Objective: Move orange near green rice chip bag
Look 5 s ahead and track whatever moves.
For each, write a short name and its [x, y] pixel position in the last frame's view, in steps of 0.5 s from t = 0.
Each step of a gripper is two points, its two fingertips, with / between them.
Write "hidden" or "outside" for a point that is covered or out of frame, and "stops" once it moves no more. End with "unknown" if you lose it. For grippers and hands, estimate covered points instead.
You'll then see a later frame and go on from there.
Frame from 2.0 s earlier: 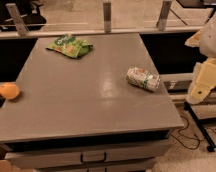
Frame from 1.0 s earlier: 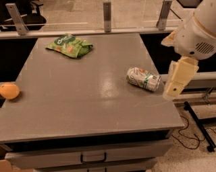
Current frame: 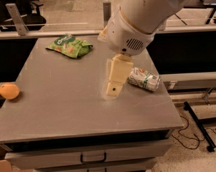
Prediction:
orange: [9, 91] [9, 91] [9, 91] [9, 91] [9, 91] [9, 91] [9, 91] [9, 90] [8, 88] [17, 80] [17, 80]
robot gripper: [109, 98]/[99, 39] [93, 100]/[86, 40] [59, 104]/[56, 46] [32, 108]/[32, 53] [13, 110]/[17, 58] [9, 112]/[18, 67] [6, 113]/[19, 73] [2, 105]/[16, 78] [4, 95]/[10, 82] [12, 88]/[18, 74] [12, 88]/[18, 74]

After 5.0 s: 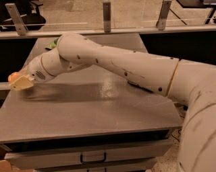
orange: [17, 80] [24, 74] [47, 57] [69, 43] [84, 39] [90, 42] [92, 45] [91, 47] [90, 48] [88, 50] [88, 50]
robot gripper: [12, 88]/[18, 74] [19, 82]/[25, 68] [43, 66]/[48, 51] [65, 52]/[70, 38] [80, 47]/[85, 34] [86, 49]/[91, 37] [88, 51]/[93, 40] [87, 53]/[92, 42] [86, 54]/[91, 44] [84, 56]/[89, 45] [81, 58]/[93, 40]

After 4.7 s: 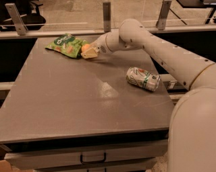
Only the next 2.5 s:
robot gripper: [83, 56]/[89, 45] [80, 60]/[95, 38] [82, 56]/[100, 24] [86, 49]/[105, 7] [99, 45]/[123, 0] [115, 32]/[139, 0]

